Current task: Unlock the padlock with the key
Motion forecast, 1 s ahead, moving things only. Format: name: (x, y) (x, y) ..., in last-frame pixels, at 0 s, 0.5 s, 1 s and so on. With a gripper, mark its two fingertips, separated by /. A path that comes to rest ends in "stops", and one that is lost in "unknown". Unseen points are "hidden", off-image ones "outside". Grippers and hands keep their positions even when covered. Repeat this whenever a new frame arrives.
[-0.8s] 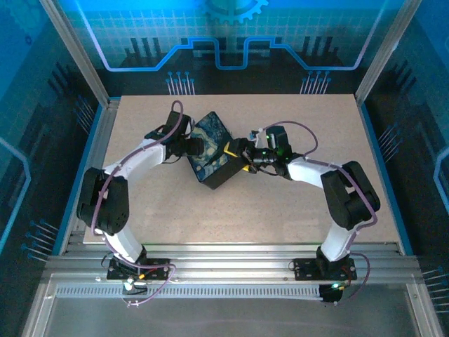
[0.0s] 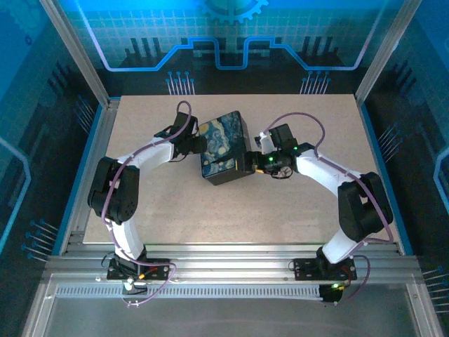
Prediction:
box with Starry Night print: (226, 147) (221, 151) (215, 150)
robot's left gripper: (190, 146)/(202, 146) (189, 146)/(202, 145) (162, 153)/(185, 150)
robot's right gripper: (238, 167)/(256, 169) (228, 168)/(245, 168) (261, 155)/(281, 152)

